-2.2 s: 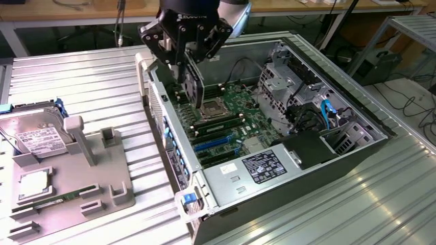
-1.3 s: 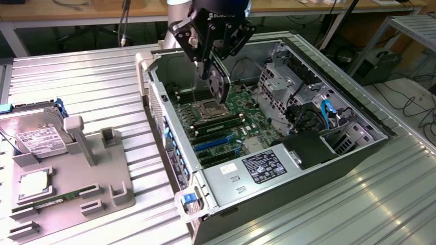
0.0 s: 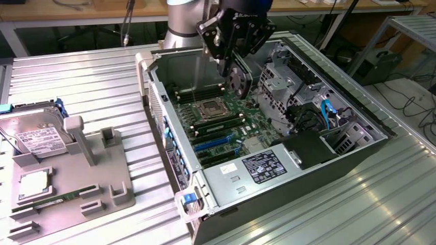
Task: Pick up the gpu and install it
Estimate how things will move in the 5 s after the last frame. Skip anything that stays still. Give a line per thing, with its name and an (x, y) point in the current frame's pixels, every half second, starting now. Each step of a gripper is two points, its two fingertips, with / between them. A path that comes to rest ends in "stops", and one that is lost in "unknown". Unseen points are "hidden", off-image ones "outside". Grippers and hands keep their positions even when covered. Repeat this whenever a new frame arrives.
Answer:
graphics card with black fan: (232, 63) (239, 62) (245, 60) (251, 59) (258, 58) (264, 57) (270, 56) stops
gripper: (232, 72)/(224, 73) (240, 71)/(231, 72) (248, 70)/(239, 71) (254, 69)/(246, 70) (264, 68)/(256, 69) (272, 67)/(264, 68) stops

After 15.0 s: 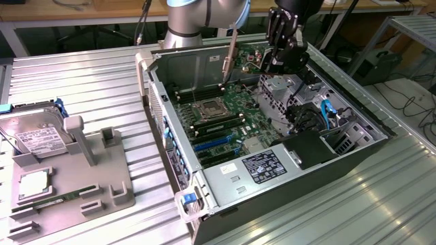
gripper: (269, 65)/(271, 71) (268, 65)/(271, 71) (267, 65)/(270, 71) (265, 64)/(269, 70) (264, 63)/(268, 69) (262, 63)/(267, 69) (261, 64)/(266, 70) (260, 65)/(264, 71) (259, 65)/(263, 71) stops

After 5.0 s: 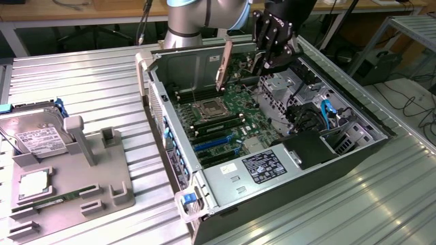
graphics card with black fan: (256, 62) (255, 64) (253, 66) (250, 68) (248, 71) (246, 74) (244, 77) (243, 80) (241, 85) (238, 90) (234, 95)
gripper: (258, 68)/(262, 74) (257, 69)/(261, 75) (254, 70)/(258, 76) (251, 73)/(255, 79) (248, 75)/(252, 81) (247, 78)/(251, 84) (245, 82)/(249, 88) (245, 86)/(248, 92) (243, 90)/(247, 96) (242, 93)/(246, 99) (237, 99)/(240, 105)

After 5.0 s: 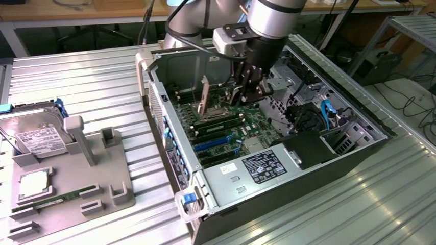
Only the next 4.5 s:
graphics card with black fan: (234, 95) (233, 98) (231, 101) (230, 103) (228, 106) (224, 111) (222, 115) (222, 117) (221, 119) (220, 123)
gripper: (237, 99)/(240, 105) (234, 102)/(237, 108) (234, 103)/(238, 109) (234, 106)/(237, 112) (233, 109)/(236, 115) (229, 113)/(232, 119) (226, 116)/(229, 122) (226, 118)/(229, 124) (226, 121)/(229, 127) (224, 125)/(227, 131)

